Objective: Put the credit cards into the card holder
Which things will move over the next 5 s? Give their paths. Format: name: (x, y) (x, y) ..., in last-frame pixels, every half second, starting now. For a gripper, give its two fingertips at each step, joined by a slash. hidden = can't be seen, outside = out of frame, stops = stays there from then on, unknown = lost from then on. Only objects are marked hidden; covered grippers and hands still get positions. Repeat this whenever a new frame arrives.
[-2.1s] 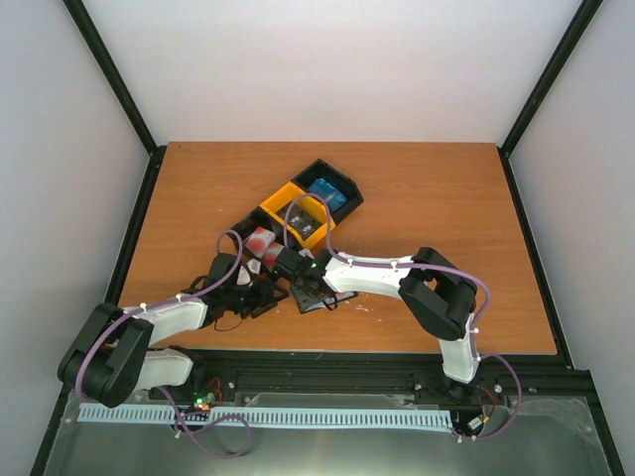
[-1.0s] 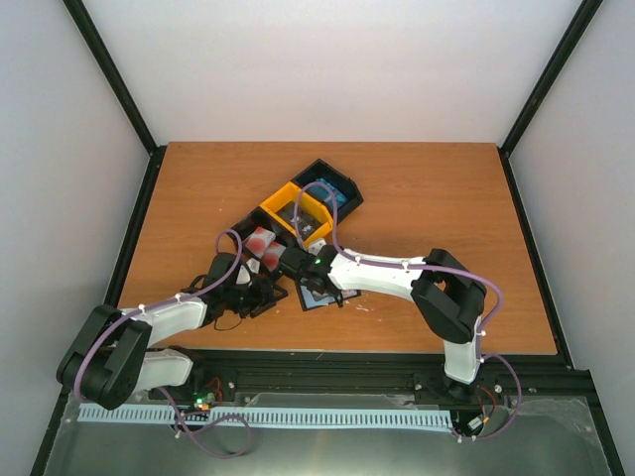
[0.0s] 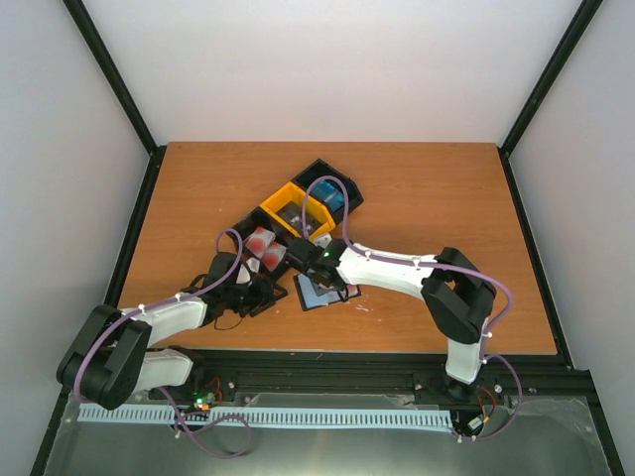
robot's right gripper: (324, 280)/(348, 270) (324, 278)/(348, 268) (312, 277)/(338, 268) (326, 287)/(351, 275) (333, 283)/(354, 274) (332, 284)/(356, 276) (331, 282)/(356, 276) (330, 275)/(356, 270) (336, 274)/(361, 272) (336, 273)/(363, 273) (334, 273)/(355, 274)

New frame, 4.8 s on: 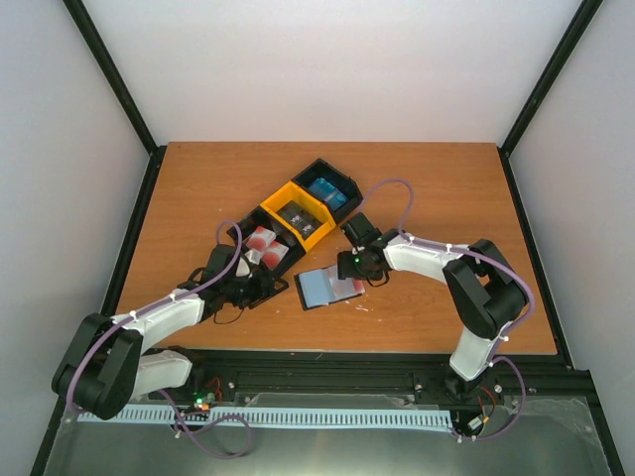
open card holder with clear sleeves: (328, 288) (324, 289) (320, 290) (315, 291) stops
robot's left gripper: (274, 292)/(287, 284) (275, 292)/(288, 284) (279, 283)/(291, 276) (293, 284)/(306, 279) (295, 284)/(308, 279) (295, 278)/(309, 274) (292, 276)/(306, 272) (288, 266)/(303, 262) (278, 234)/(297, 228) (264, 225)/(286, 223) (300, 198)/(313, 200)
robot's right gripper: (338, 273)/(360, 274) (329, 275)/(349, 277) (328, 277)/(346, 278) (332, 281)/(342, 282) (333, 283)/(338, 283) (330, 281)/(341, 282) (332, 282)/(342, 282) (327, 284)/(334, 284) (327, 279)/(335, 279) (328, 263)/(338, 262) (348, 239)/(359, 240)

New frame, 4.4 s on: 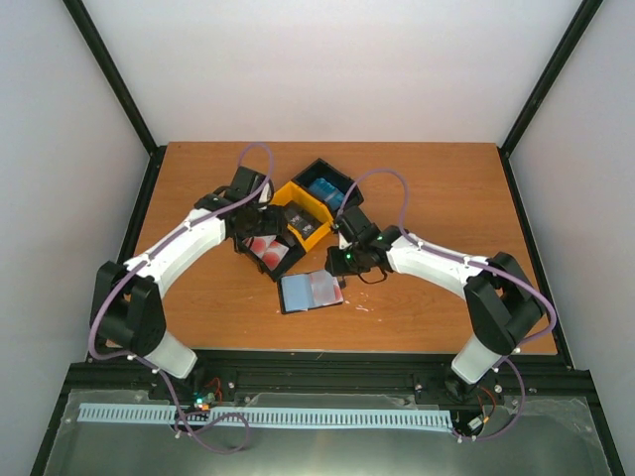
black and yellow three-bin tray: (296, 218) (294, 220) (293, 222) (287, 227) (280, 232) stops
black VIP credit card: (299, 218) (298, 221) (297, 223) (289, 228) (281, 233) stops
red and white credit cards: (267, 248) (264, 249) (262, 250) (254, 255) (246, 260) stops
stack of blue credit cards: (327, 194) (326, 196) (325, 197) (319, 201) (313, 206) stops
stack of black credit cards: (299, 219) (298, 222) (297, 224) (291, 230) (284, 235) stops
robot's left gripper: (263, 226)/(285, 223) (296, 196)/(311, 197) (295, 219)/(305, 221) (275, 230)/(287, 234) (274, 222)/(291, 226) (267, 220)/(287, 224) (277, 224)/(288, 226) (279, 224)/(290, 225) (281, 227)/(292, 229) (286, 233)/(295, 234) (289, 234)/(295, 235)
robot's right gripper: (326, 267)/(336, 266) (347, 239)/(359, 241) (346, 236)/(358, 237) (342, 239)/(355, 240) (335, 243)/(349, 244) (314, 253)/(328, 252) (304, 257)/(319, 254) stops

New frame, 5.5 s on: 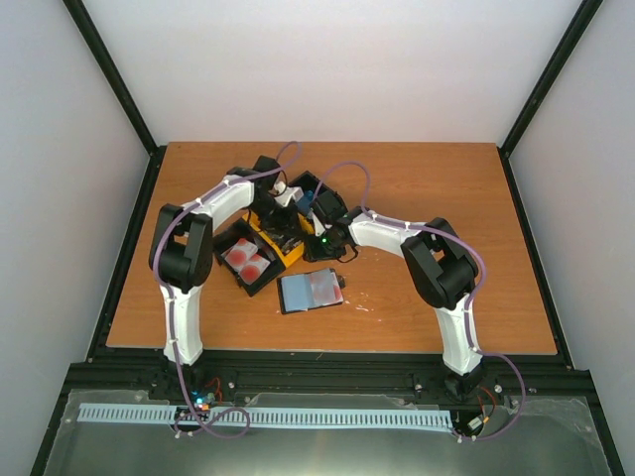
black VIP credit card: (280, 234) (279, 235) (282, 235) (289, 213) (301, 215) (305, 224) (311, 250) (319, 281) (320, 288) stops
red and white credit cards: (246, 261) (242, 261) (242, 261) (242, 261) (242, 261) (242, 261) (242, 261) (242, 261) (237, 255) (230, 247) (229, 246)
stack of black credit cards: (282, 236) (278, 235) (278, 235) (278, 235) (278, 235) (278, 235) (278, 235) (278, 235) (275, 232) (271, 228) (271, 227)
robot's left gripper: (298, 236)/(302, 235) (295, 245)/(303, 245) (290, 235)/(290, 235) (287, 206)/(287, 206) (298, 209)/(298, 209) (295, 217)/(297, 213) (279, 278)/(299, 270) (264, 292)/(277, 289) (249, 279)/(262, 276) (265, 290)/(282, 283) (278, 299)/(286, 295)
robot's right gripper: (303, 258)/(316, 257) (301, 258)/(315, 256) (302, 257)/(315, 255) (303, 225)/(321, 225) (309, 221)/(322, 226) (308, 223)/(308, 223) (327, 268)/(327, 268) (319, 292)/(320, 292) (318, 289)/(319, 289) (316, 287)/(317, 287) (313, 288)/(314, 288)

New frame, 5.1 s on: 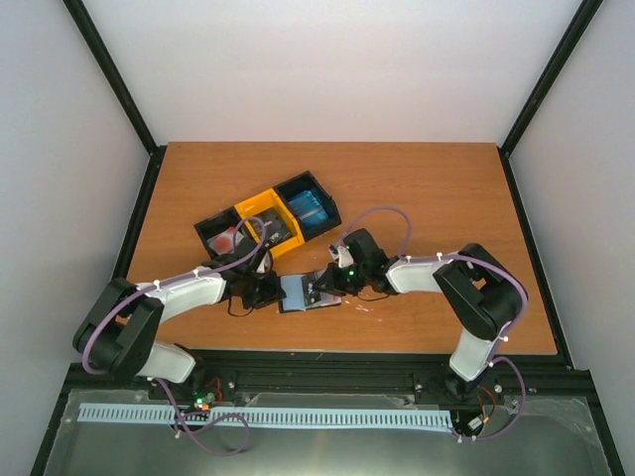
black VIP credit card: (316, 288) (312, 284) (310, 286) (309, 285) (303, 285) (304, 286) (306, 284) (307, 286) stops
robot's right gripper: (313, 288)/(314, 288) (312, 283)/(313, 284) (303, 292)/(306, 293) (302, 283)/(319, 286) (297, 291)/(314, 291) (301, 274)/(320, 273) (292, 272)/(311, 269) (288, 274)/(307, 269) (287, 273)/(305, 269) (284, 273)/(302, 269) (301, 274)/(321, 274)

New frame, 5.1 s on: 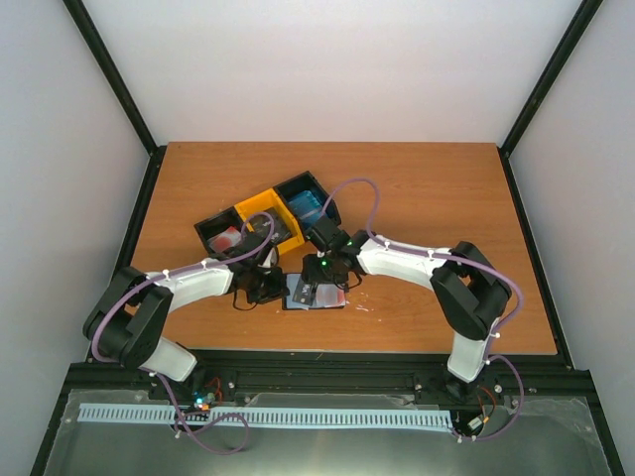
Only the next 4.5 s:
robot's left gripper: (282, 295)/(288, 293) (283, 294)/(289, 292) (283, 294)/(289, 292) (279, 287)/(287, 285) (278, 287)/(285, 284) (278, 287)/(285, 284) (278, 287)/(285, 285) (278, 287)/(286, 285) (278, 287)/(285, 285) (290, 275)/(294, 274)
robot's right gripper: (302, 277)/(321, 277) (299, 283)/(319, 283) (290, 281)/(309, 282) (298, 272)/(317, 272) (292, 269)/(311, 268) (290, 270)/(307, 270) (296, 269)/(313, 269) (291, 271)/(308, 272) (299, 266)/(314, 269) (301, 268)/(316, 270)

